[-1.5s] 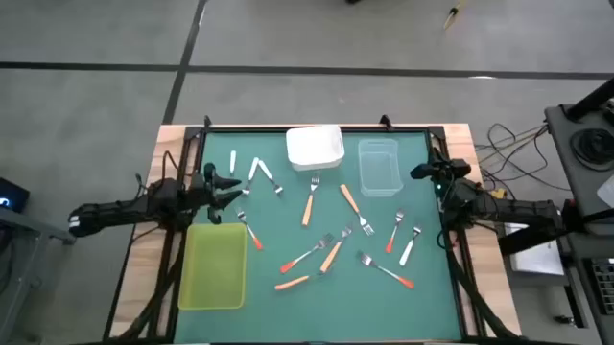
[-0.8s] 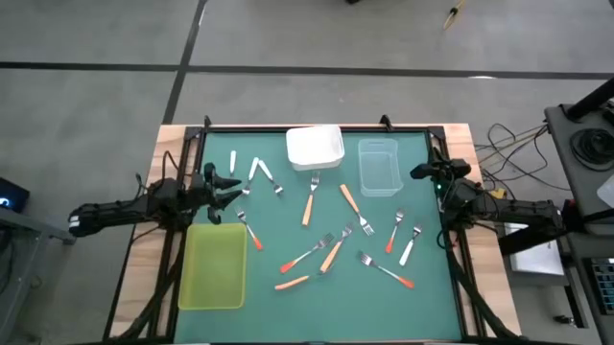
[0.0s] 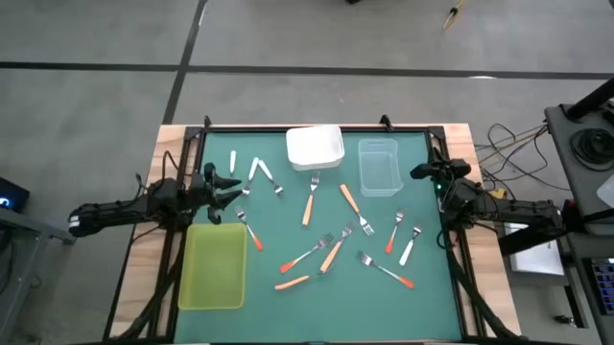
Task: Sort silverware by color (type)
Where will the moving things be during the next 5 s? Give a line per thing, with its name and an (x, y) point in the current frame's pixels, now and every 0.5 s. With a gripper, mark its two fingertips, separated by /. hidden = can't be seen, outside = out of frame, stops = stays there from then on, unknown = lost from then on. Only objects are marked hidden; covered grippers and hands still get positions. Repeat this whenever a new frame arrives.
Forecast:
robot's left gripper: (242, 183)/(243, 191) (241, 182)/(242, 190) (225, 160)/(227, 167) (229, 157)/(231, 165) (248, 157)/(251, 167) (235, 140)/(240, 150) (234, 140)/(239, 149) (237, 140)/(242, 149) (238, 139)/(243, 149) (242, 140)/(247, 150) (243, 140)/(248, 150)
robot's right gripper: (427, 149)/(429, 149) (427, 149)/(429, 149) (397, 156)/(398, 155) (393, 157)/(394, 156) (374, 180)/(376, 179) (387, 207)/(389, 206) (383, 207)/(385, 206) (372, 205)/(373, 204) (367, 223)/(368, 222) (372, 248)/(372, 246) (376, 263)/(376, 262)

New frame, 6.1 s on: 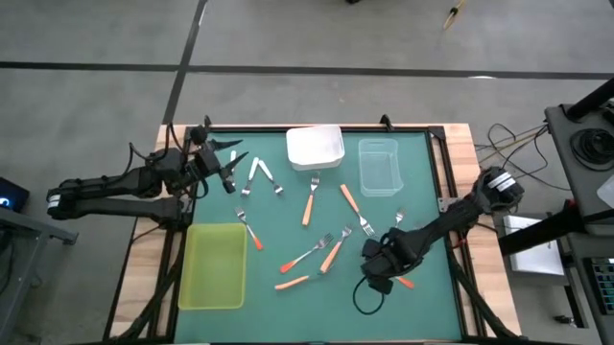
large fork with orange-red handle: (386, 270) (386, 270) (386, 270) (386, 271) (386, 273) (361, 255) (331, 232) (297, 219) (266, 219) (235, 241) (223, 255)
robot's left gripper: (243, 142)/(248, 151) (245, 143)/(249, 152) (246, 143)/(250, 152) (246, 143)/(251, 152) (246, 143)/(251, 152) (246, 143)/(251, 152) (249, 149)/(253, 158) (244, 159)/(244, 168) (245, 186)/(241, 193) (227, 188)/(220, 196) (209, 177)/(200, 185)
robot's right gripper: (383, 264)/(383, 264) (385, 260)/(388, 257) (376, 267)/(381, 260) (376, 269)/(381, 262) (376, 268)/(377, 266) (372, 268)/(372, 268) (322, 234)/(322, 234) (294, 210)/(294, 210) (260, 217)/(260, 217) (230, 235)/(230, 235) (221, 240)/(221, 240)

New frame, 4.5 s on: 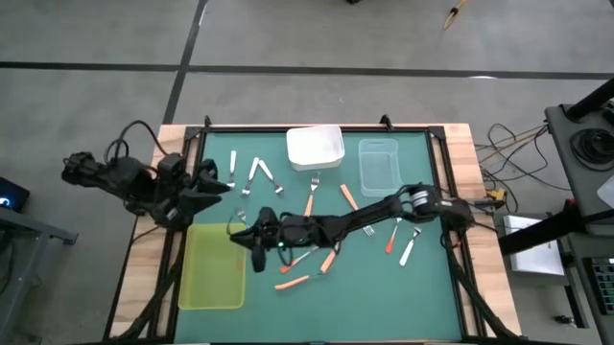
large fork with orange-red handle: (235, 241) (223, 255) (227, 254) (231, 253) (234, 255) (234, 258) (234, 264) (233, 275) stops
robot's left gripper: (227, 188)/(220, 196) (209, 177)/(200, 185) (199, 182)/(188, 191) (190, 183)/(180, 193) (193, 184)/(185, 195) (191, 183)/(182, 194) (191, 183)/(182, 193) (195, 186)/(186, 197) (231, 208)/(227, 215) (242, 232)/(245, 234) (233, 239)/(236, 240)
robot's right gripper: (230, 235)/(230, 235) (221, 240)/(221, 240) (230, 238)/(230, 237) (233, 240)/(233, 239) (233, 243)/(233, 243) (233, 245)/(233, 245) (232, 244)/(235, 243) (230, 246)/(236, 243) (283, 221)/(286, 214) (326, 181)/(326, 178) (329, 170)/(329, 170)

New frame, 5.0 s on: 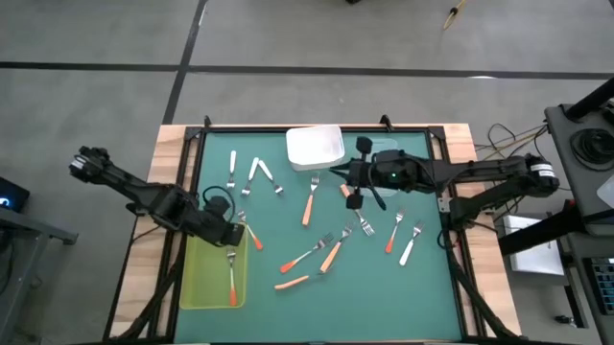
robot's left gripper: (233, 239)/(236, 240) (225, 255)/(225, 256) (226, 256)/(226, 256) (223, 258)/(223, 258) (225, 261)/(225, 261) (227, 262)/(227, 262) (229, 263)/(229, 263) (231, 263)/(231, 263) (241, 243)/(241, 243) (268, 203)/(268, 203) (277, 178)/(277, 178)
robot's right gripper: (329, 170)/(329, 170) (330, 179)/(330, 179) (332, 182)/(332, 182) (332, 181)/(332, 181) (333, 181)/(333, 181) (333, 181)/(333, 181) (333, 181)/(333, 181) (332, 181)/(332, 181) (333, 181)/(333, 181) (335, 183)/(335, 183) (342, 188)/(342, 188)

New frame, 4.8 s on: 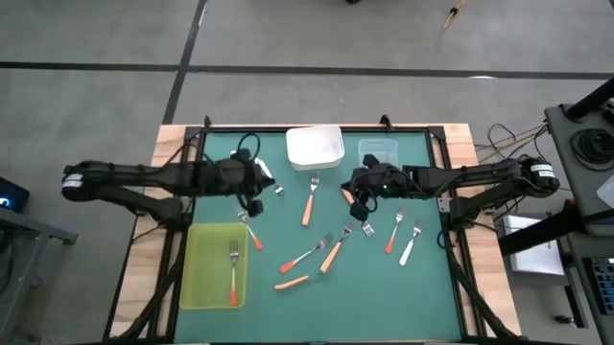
robot's left gripper: (275, 182)/(275, 182) (278, 149)/(278, 149) (273, 141)/(273, 141) (258, 140)/(258, 140) (254, 143)/(254, 143) (249, 142)/(249, 142) (245, 141)/(245, 141) stops
robot's right gripper: (341, 187)/(341, 187) (337, 183)/(337, 183) (330, 184)/(330, 184) (322, 189)/(322, 189) (307, 189)/(307, 189) (313, 190)/(313, 190) (308, 188)/(315, 185) (307, 190)/(316, 187) (308, 194)/(314, 191) (309, 194)/(310, 194) (309, 195)/(310, 195)

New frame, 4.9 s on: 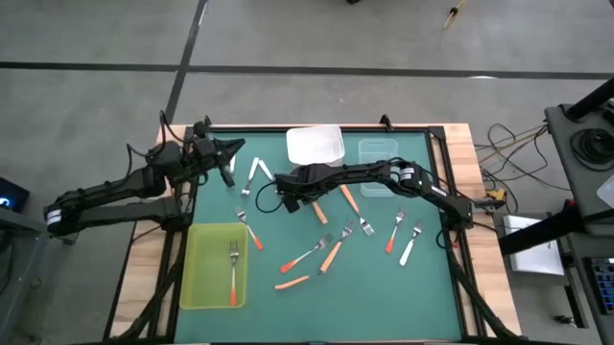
fork with peach handle: (313, 201) (312, 201) (310, 202) (305, 204) (318, 193) (338, 171) (365, 147) (374, 149) (378, 162) (382, 167) (381, 168)
robot's right gripper: (309, 195)/(310, 195) (306, 194)/(306, 193) (303, 194)/(304, 194) (297, 195)/(298, 195) (304, 190)/(305, 189) (331, 158)/(331, 158) (363, 136)/(364, 135) (372, 139)/(372, 139) (375, 154)/(376, 154) (383, 158)/(383, 158) (378, 158)/(379, 158)

